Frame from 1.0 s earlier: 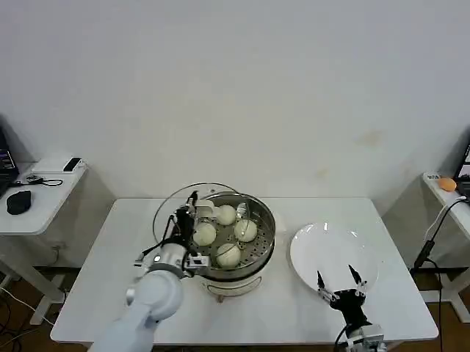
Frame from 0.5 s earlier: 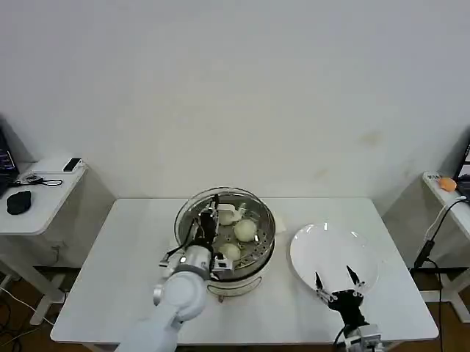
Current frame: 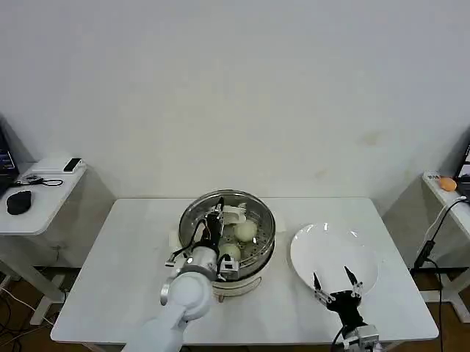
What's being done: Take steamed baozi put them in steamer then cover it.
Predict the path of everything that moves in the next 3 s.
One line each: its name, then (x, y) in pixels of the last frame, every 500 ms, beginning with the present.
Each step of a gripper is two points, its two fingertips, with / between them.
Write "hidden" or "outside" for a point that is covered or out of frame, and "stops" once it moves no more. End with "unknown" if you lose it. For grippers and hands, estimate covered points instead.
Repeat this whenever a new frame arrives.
robot's left gripper: (227, 202)/(227, 202) (229, 205)/(229, 205) (228, 196)/(230, 216) (220, 200)/(224, 219) (188, 206)/(203, 226) (112, 248)/(144, 253) (102, 287)/(133, 285)
robot's right gripper: (317, 270)/(344, 265) (315, 270)/(341, 265) (314, 271)/(339, 265) (314, 273)/(340, 268) (313, 278)/(339, 272) (310, 285)/(336, 278) (309, 294)/(335, 286)

